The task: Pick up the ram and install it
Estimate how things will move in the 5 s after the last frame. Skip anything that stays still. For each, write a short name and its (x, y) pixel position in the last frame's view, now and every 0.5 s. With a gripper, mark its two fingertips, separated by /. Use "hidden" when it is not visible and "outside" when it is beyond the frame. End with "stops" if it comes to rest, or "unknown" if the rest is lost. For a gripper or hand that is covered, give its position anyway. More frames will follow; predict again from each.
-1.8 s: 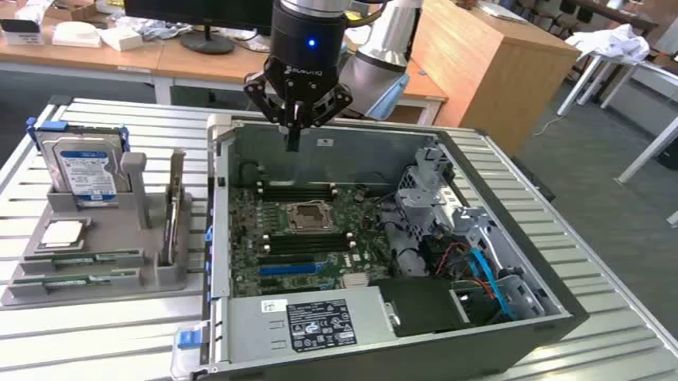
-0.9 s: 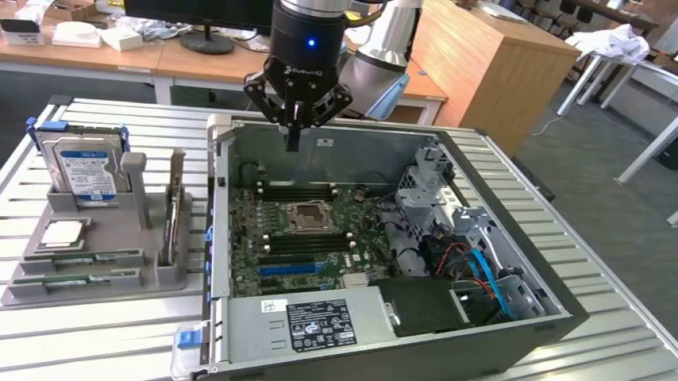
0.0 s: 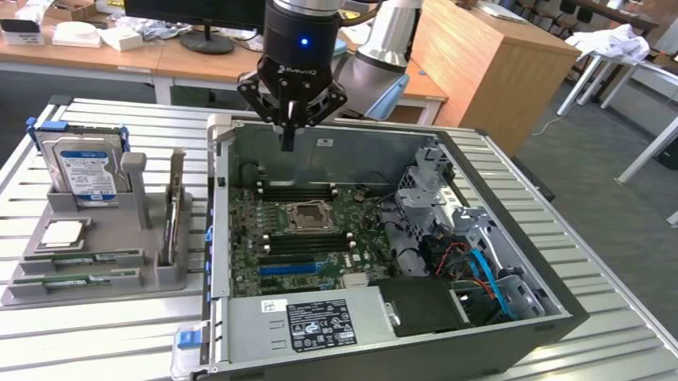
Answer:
black two-finger gripper: (284, 150)/(290, 150) (277, 150)/(283, 150) (270, 150)/(276, 150) (262, 149)/(268, 149) (253, 149)/(259, 149) (243, 149)/(249, 149) (232, 148)/(239, 148) (221, 148)/(228, 148) (209, 147)/(216, 147) (197, 147)/(204, 147) (185, 147)/(192, 147)

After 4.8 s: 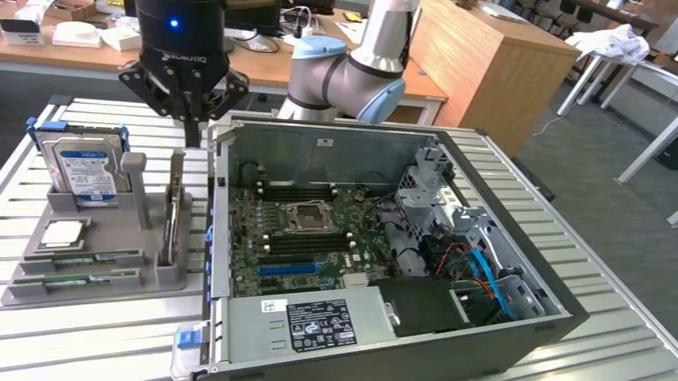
black two-finger gripper: (190, 147)/(197, 147) (177, 147)/(185, 147) (165, 146)/(173, 146) (153, 146)/(161, 146) (141, 145)/(149, 145) (130, 145)/(137, 145) (118, 144)/(125, 144) (107, 144)/(114, 144) (96, 144)/(104, 144) (85, 144)/(93, 144) (75, 143)/(83, 143)

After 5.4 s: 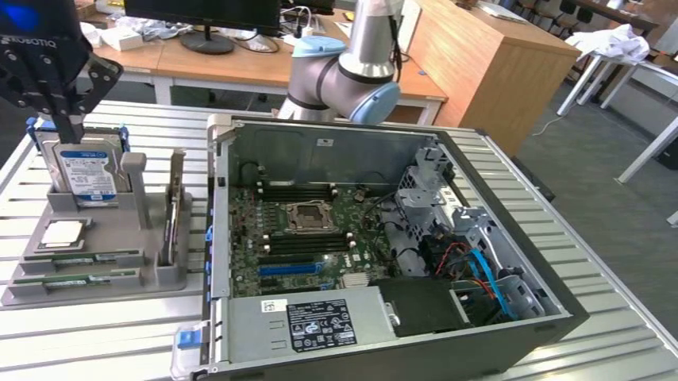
black two-finger gripper: (67, 143)/(75, 143) (57, 143)/(66, 143) (49, 143)/(58, 143) (44, 143)/(53, 143) stops

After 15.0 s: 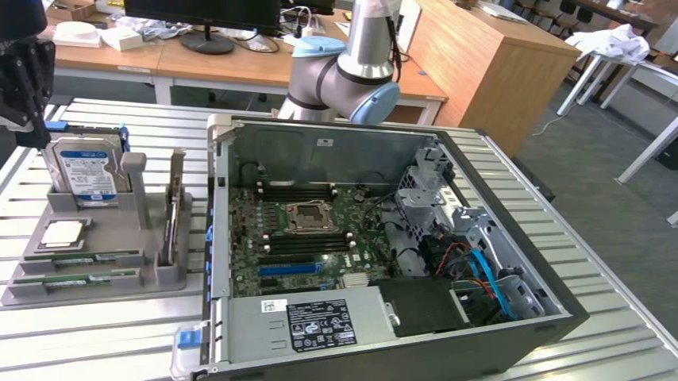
black two-finger gripper: (35, 146)/(38, 143) (37, 146)/(40, 143) (40, 147)/(43, 144) (42, 147)/(45, 144) (42, 147)/(46, 144) (42, 148)/(45, 145) (41, 152)/(44, 148) (40, 152)/(43, 149) (41, 153)/(44, 150) (42, 157)/(45, 154) (43, 161)/(47, 158)

